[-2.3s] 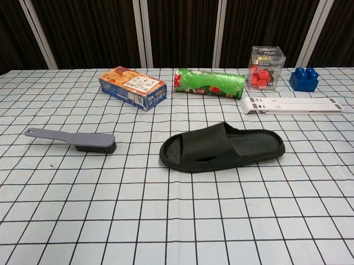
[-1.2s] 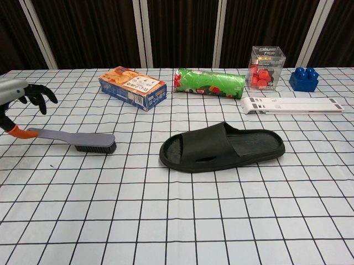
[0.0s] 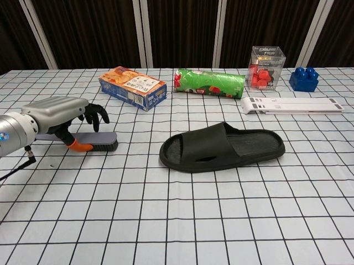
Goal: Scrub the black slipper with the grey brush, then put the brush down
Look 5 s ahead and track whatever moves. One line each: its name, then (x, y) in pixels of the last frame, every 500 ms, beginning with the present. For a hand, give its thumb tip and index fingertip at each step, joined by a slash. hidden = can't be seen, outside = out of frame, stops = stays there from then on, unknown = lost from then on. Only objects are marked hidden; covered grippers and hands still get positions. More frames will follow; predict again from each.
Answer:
grey brush: (76, 140) (78, 140) (76, 141) (75, 141) (73, 140) (82, 135) (103, 120) (125, 113) (144, 121) (156, 124) (171, 125)
left robot hand: (92, 147)/(96, 131) (97, 146)/(98, 131) (96, 144)/(96, 131) (96, 146)/(95, 132) (94, 146)/(93, 132) (103, 138)/(102, 126) (124, 120)/(123, 110) (148, 113)/(146, 103) (168, 121)/(165, 112) (180, 125)/(177, 115) (196, 126)/(192, 116)
right robot hand: outside outside outside outside outside outside (329, 163)/(288, 123) (284, 186)/(242, 153) (239, 194)/(204, 165) (238, 190)/(200, 161) (236, 188)/(198, 162)

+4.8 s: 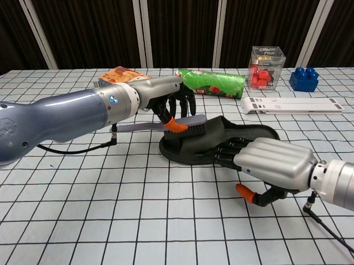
grey brush: (163, 126) (179, 124) (180, 125) (155, 129) (174, 127) (179, 126) (161, 133) (156, 129) (119, 120) (59, 144) (41, 159)
left robot hand: (187, 128)/(184, 117) (207, 124)/(202, 115) (207, 124)/(203, 118) (181, 126)/(178, 120) (201, 125)/(196, 119) (213, 121)/(206, 115) (195, 129)/(189, 121) (191, 124)/(185, 115) (158, 115)/(150, 105) (92, 147)/(80, 136) (65, 170)/(64, 157)
right robot hand: (237, 187)/(198, 160) (236, 190)/(198, 165) (234, 190)/(196, 165) (232, 193)/(193, 168) (233, 193)/(195, 168) (234, 191)/(195, 166) (233, 192)/(193, 167) (234, 189)/(196, 161) (274, 141)/(232, 105) (339, 134)/(317, 89) (353, 138)/(345, 92)

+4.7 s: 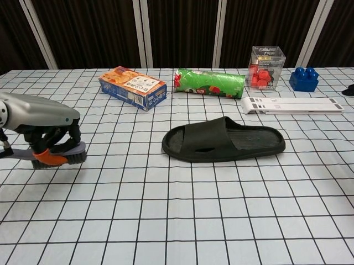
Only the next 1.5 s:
grey brush: (38, 155) (43, 162) (46, 165) (46, 165)
left robot hand: (66, 161)/(54, 151) (63, 176)/(70, 161) (62, 179)/(112, 131) outside

